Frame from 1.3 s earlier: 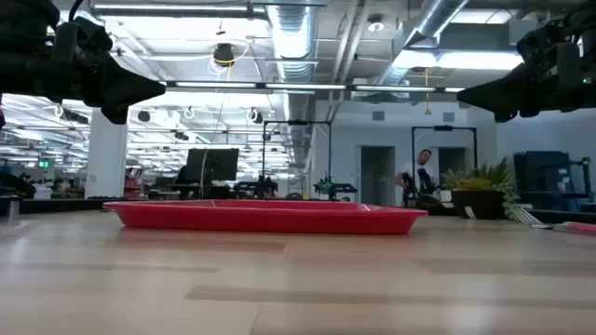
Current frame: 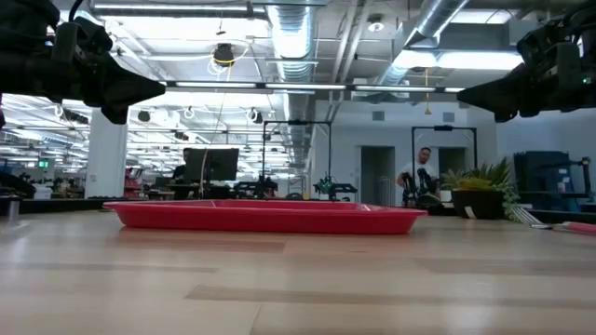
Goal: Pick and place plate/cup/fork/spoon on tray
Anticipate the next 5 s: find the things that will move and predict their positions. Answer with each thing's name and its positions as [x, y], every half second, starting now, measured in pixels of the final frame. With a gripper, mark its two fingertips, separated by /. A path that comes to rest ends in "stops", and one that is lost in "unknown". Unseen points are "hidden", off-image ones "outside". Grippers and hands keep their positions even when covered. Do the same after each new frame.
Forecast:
red plastic tray: [264, 215] [264, 215] [264, 215] [264, 215] [264, 215] [264, 215] [261, 215] [245, 215] [214, 215] [233, 198] [216, 187]
robot's left gripper: [164, 93]/[164, 93] [165, 90]/[165, 90] [166, 89]/[166, 89] [179, 96]/[179, 96] [185, 155]/[185, 155] [177, 191]/[188, 191] [177, 209]/[192, 211] [185, 209]/[190, 210] [189, 205]/[192, 206] [220, 176]/[223, 176] [240, 155]/[241, 155]

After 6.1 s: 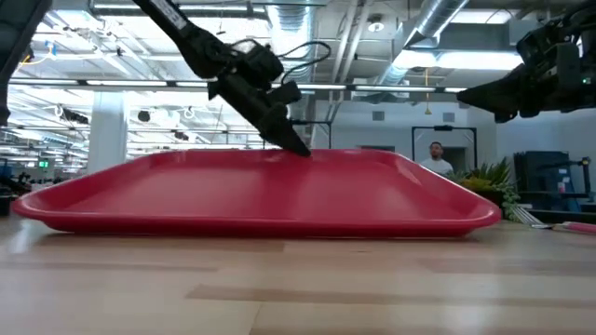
red plastic tray: [263, 193] [272, 202] [288, 207] [251, 208] [223, 216] [229, 219] [224, 218] [218, 217] [226, 219] stops
robot's left gripper: [308, 155]/[308, 155] [317, 172]/[317, 172] [323, 178]/[323, 178] [301, 186]/[301, 186] [288, 204]/[288, 204] [293, 208]/[293, 208] [289, 205]/[289, 205] [289, 203]/[289, 203] [293, 207]/[293, 207] [291, 191]/[291, 191] [227, 162]/[227, 162]

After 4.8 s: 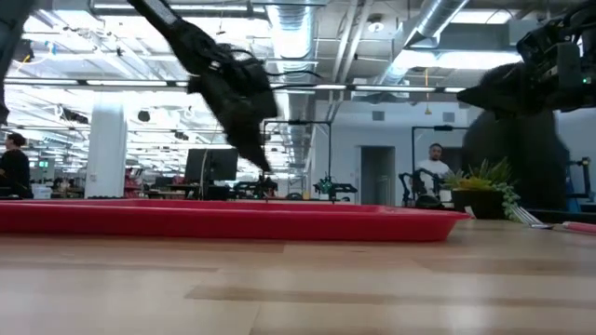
red plastic tray: [223, 220] [223, 220] [223, 220] [223, 220] [224, 220] [238, 220] [250, 221] [256, 221] [259, 221] stops
robot's left gripper: [269, 171]/[269, 171] [142, 154]/[142, 154] [103, 181]/[103, 181] [91, 201]/[91, 201] [101, 210]/[101, 210] [104, 210]/[104, 210] [122, 211]/[122, 211] [115, 210]/[115, 210] [108, 210]/[108, 210] [103, 208]/[103, 208] [144, 169]/[144, 169]

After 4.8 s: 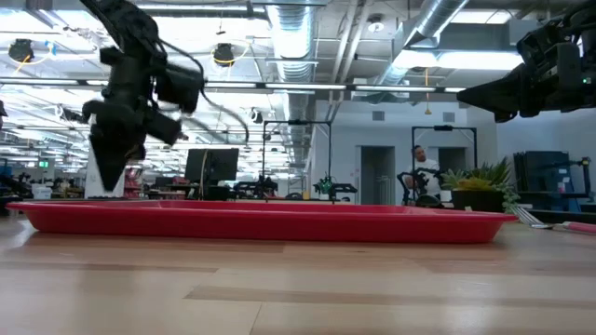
fork with pink handle: [564, 224] [564, 224] [564, 224] [564, 224] [564, 224] [564, 224] [564, 224] [564, 224] [564, 224] [555, 224] [461, 182]
robot's left gripper: [107, 190]/[107, 190] [198, 125]/[198, 125] [228, 105]/[228, 105] [222, 104]/[222, 104] [222, 110]/[222, 110] [218, 113]/[218, 113] [216, 116]/[216, 116] [216, 117]/[216, 117] [216, 115]/[216, 115] [220, 122]/[220, 122] [233, 106]/[236, 92]
robot's right gripper: [458, 99]/[458, 99] [458, 98]/[458, 99] [458, 98]/[458, 99] [458, 92]/[458, 92] [455, 105]/[455, 105] [478, 154]/[479, 155] [512, 171]/[521, 173] [554, 196]/[574, 196] [574, 237]/outside [561, 236]/[567, 235] [454, 178]/[457, 178]

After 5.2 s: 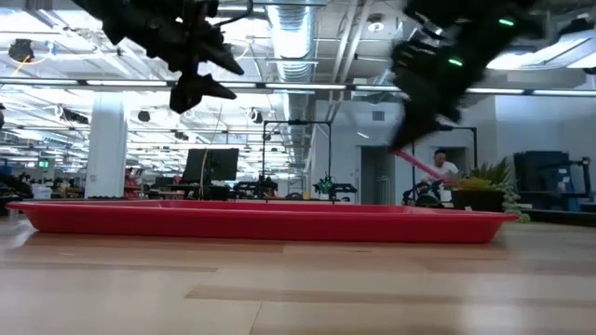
fork with pink handle: [402, 154] [301, 140] [252, 118] [228, 112] [225, 116] [218, 109] [215, 94] [215, 79] [220, 82] [222, 87] [220, 94]
robot's left gripper: [235, 96]/[241, 75] [236, 107]/[240, 93] [236, 110]/[240, 94] [233, 114]/[239, 99] [233, 95]/[233, 94] [226, 95]/[226, 95] [222, 69]/[222, 69] [222, 59]/[222, 59] [223, 72]/[220, 63] [190, 84]/[187, 73] [206, 61]/[201, 44]
robot's right gripper: [384, 149]/[387, 149] [287, 129]/[291, 131] [247, 118]/[251, 121] [220, 104]/[225, 107] [221, 105]/[228, 110] [240, 70]/[256, 77] [216, 79]/[225, 95] [207, 92]/[213, 102] [211, 86]/[212, 88] [218, 104]/[219, 106] [215, 106]/[216, 108]

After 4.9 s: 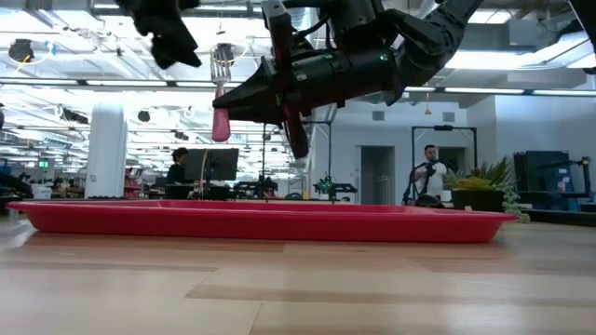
fork with pink handle: [221, 95] [219, 91] [218, 90] [198, 106] [159, 141] [141, 181] [141, 193] [145, 197] [146, 200] [136, 198] [134, 198]
robot's left gripper: [198, 64]/[194, 50] [219, 63]/[209, 37] [222, 71]/[216, 57] [208, 72]/[208, 72] [175, 128]/[175, 128] [169, 165]/[169, 165] [183, 172]/[183, 172] [175, 185]/[175, 184] [176, 186]/[174, 185] [173, 186]/[170, 184] [173, 187]/[168, 185]
robot's right gripper: [215, 106]/[216, 108] [213, 102]/[214, 105] [212, 100]/[213, 103] [214, 107]/[219, 120] [253, 121]/[256, 128] [257, 124]/[257, 124] [254, 117]/[254, 118] stops

